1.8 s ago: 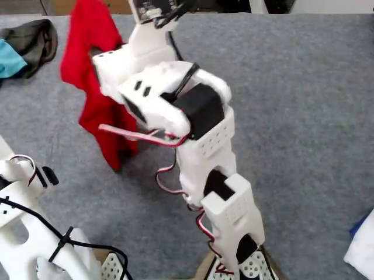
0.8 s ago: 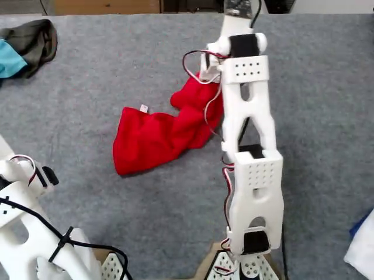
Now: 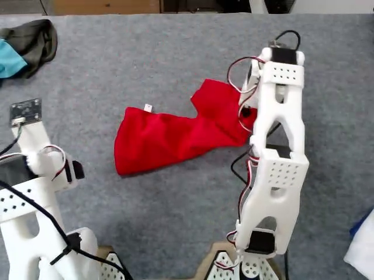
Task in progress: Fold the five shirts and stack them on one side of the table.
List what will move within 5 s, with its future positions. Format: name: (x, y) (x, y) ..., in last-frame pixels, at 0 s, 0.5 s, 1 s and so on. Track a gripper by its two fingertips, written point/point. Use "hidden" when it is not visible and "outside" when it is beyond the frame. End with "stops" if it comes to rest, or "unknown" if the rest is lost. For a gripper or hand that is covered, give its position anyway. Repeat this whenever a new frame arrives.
red shirt: (188, 128) (191, 129) (193, 129) (194, 129) (195, 129) (195, 129) (195, 127) (194, 125) (194, 123) stops
left gripper: (81, 177)/(70, 181) (99, 151)/(81, 159) (117, 125)/(92, 136) (122, 120)/(98, 131) (124, 121)/(101, 131) (126, 121)/(105, 131) (126, 117)/(105, 127) (125, 114)/(105, 123) (126, 114)/(107, 122) (127, 118)/(113, 125) (128, 123)/(119, 128)
right gripper: (244, 113)/(255, 114) (253, 102)/(268, 106) (261, 92)/(280, 97) (245, 90)/(262, 95) (223, 91)/(237, 93) (202, 92)/(212, 92) (212, 80)/(221, 80) (222, 69)/(230, 69) (229, 61)/(236, 61) (232, 59)/(238, 59) (234, 57)/(240, 57)

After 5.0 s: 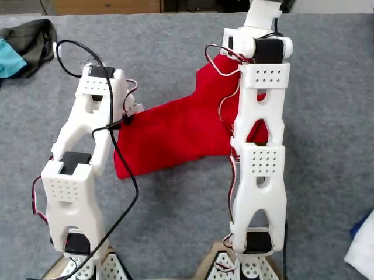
red shirt: (194, 121) (194, 116) (190, 90) (202, 90) (200, 100) (198, 110) (196, 120) (195, 119) (193, 122) (191, 129) (190, 133)
left gripper: (128, 123)/(119, 128) (124, 109)/(118, 112) (121, 62)/(115, 64) (111, 63)/(106, 66) (113, 68)/(107, 71) (115, 73)/(109, 75) (116, 78)/(110, 80) (121, 77)/(115, 79) (121, 80)/(115, 82) (119, 85)/(111, 88) (117, 89)/(109, 92)
right gripper: (234, 57)/(240, 57) (242, 52)/(248, 52) (262, 15)/(269, 15) (309, 3)/(322, 2) (298, 6)/(309, 5) (287, 9)/(297, 8) (276, 12)/(284, 12) (271, 12)/(279, 12) (252, 25)/(259, 25) (222, 48)/(230, 48) (205, 63)/(214, 63)

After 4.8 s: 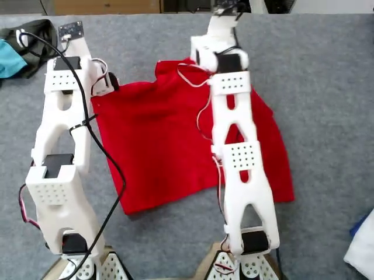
left gripper: (117, 89)/(109, 92) (116, 89)/(108, 92) (115, 89)/(106, 93) (113, 90)/(105, 93) (113, 90)/(105, 93) (104, 93)/(90, 102) (91, 88)/(74, 105) (93, 78)/(75, 99) (99, 82)/(81, 102) (97, 91)/(84, 105) (91, 97)/(86, 105)
right gripper: (205, 62)/(212, 61) (206, 65)/(217, 65) (207, 69)/(221, 68) (207, 74)/(224, 73) (208, 78)/(225, 77) (216, 77)/(228, 77) (220, 77)/(228, 77) stops

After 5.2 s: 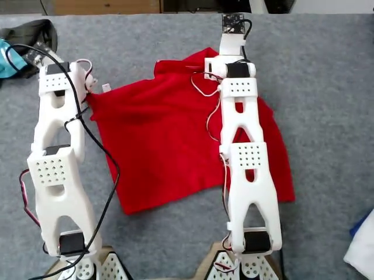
red shirt: (189, 134) (189, 129) (187, 126) (189, 129) stops
left gripper: (90, 93)/(85, 100) (103, 66)/(98, 69) (105, 59)/(100, 62) (106, 66)/(101, 69) (107, 71)/(101, 74) stops
right gripper: (220, 78)/(227, 78) (215, 61)/(222, 61) (227, 29)/(235, 29) (209, 54)/(221, 54) (200, 69)/(214, 68) (203, 69)/(219, 68) (207, 69)/(224, 68) (196, 76)/(214, 74) (196, 82)/(211, 80) (198, 82)/(207, 80) (210, 70)/(218, 68)

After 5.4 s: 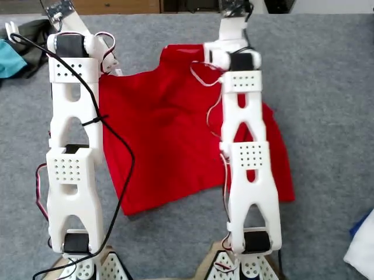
red shirt: (192, 127) (192, 115) (196, 96) (200, 131) (205, 137) stops
left gripper: (108, 72)/(102, 75) (107, 62)/(102, 66) (112, 45)/(106, 49) (112, 76)/(106, 78) (138, 100)/(132, 101) (138, 102)/(132, 102) (137, 107)/(131, 107) (136, 108)/(130, 109) stops
right gripper: (219, 60)/(226, 59) (255, 24)/(262, 24) (282, 3)/(290, 3) (311, 17)/(320, 19) (283, 44)/(301, 46) (219, 74)/(237, 69) (214, 93)/(230, 82) (217, 98)/(232, 87) (212, 99)/(224, 90) (209, 100)/(217, 94) (212, 100)/(218, 96)

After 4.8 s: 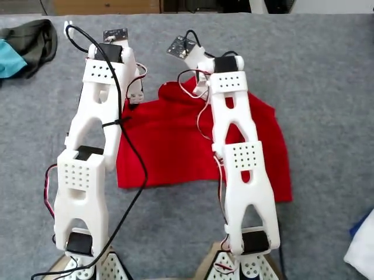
red shirt: (205, 138) (203, 137) (204, 137) (204, 135) (203, 126) (202, 110) (212, 110) (231, 114) (223, 112) (213, 104) (206, 93)
left gripper: (136, 108)/(130, 109) (130, 107)/(124, 108) (130, 107)/(124, 108) (130, 106)/(124, 107) (130, 87)/(124, 88) (129, 55)/(123, 58) (114, 64)/(108, 69) (102, 89)/(96, 92) (118, 86)/(112, 90) (126, 62)/(120, 66) (126, 32)/(120, 36)
right gripper: (210, 101)/(216, 97) (214, 99)/(220, 95) (215, 99)/(221, 95) (221, 93)/(227, 89) (243, 69)/(249, 65) (276, 30)/(283, 26) (319, 22)/(327, 19) (355, 24)/(365, 22) (322, 28)/(330, 25) (309, 23)/(316, 20) (309, 12)/(316, 9)

